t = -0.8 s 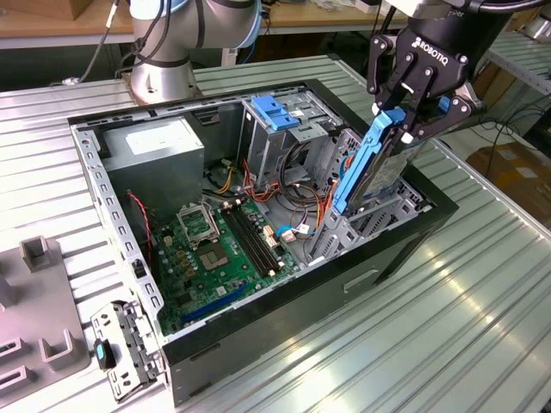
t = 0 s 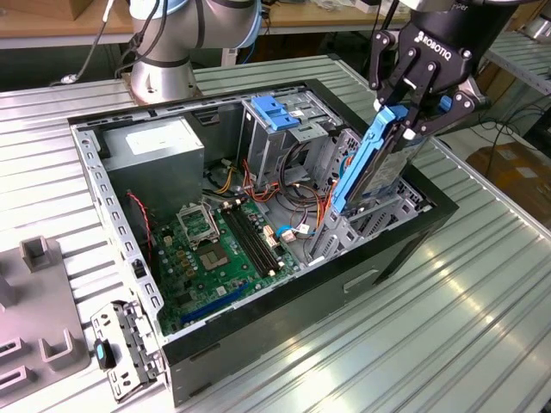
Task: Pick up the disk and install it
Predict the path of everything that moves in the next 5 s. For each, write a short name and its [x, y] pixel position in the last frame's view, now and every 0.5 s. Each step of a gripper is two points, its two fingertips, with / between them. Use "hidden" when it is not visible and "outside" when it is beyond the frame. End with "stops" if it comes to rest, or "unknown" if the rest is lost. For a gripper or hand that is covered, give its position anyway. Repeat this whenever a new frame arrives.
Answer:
gripper: [380, 132]/[395, 147] [380, 132]/[396, 147] [382, 131]/[397, 146] [386, 130]/[401, 145] [387, 130]/[403, 145] [387, 130]/[403, 145] [388, 130]/[404, 144] [394, 125]/[410, 140] [397, 123]/[413, 137] [394, 123]/[410, 138] [390, 125]/[406, 140]

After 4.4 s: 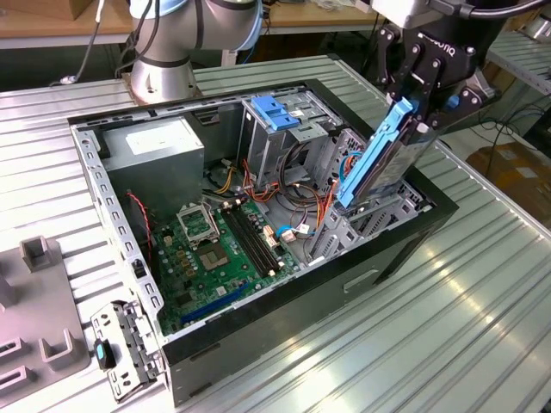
hard disk in blue caddy: [394, 151] [393, 153] [391, 154] [389, 155] [388, 156] [386, 159] [385, 162] [383, 165] [374, 183] [363, 205] [352, 227]
gripper: [395, 123]/[411, 138] [390, 125]/[406, 140] [390, 125]/[406, 140] [386, 129]/[401, 143] [387, 127]/[403, 142] [384, 130]/[400, 145] [383, 133]/[399, 148] [382, 135]/[398, 150] stops

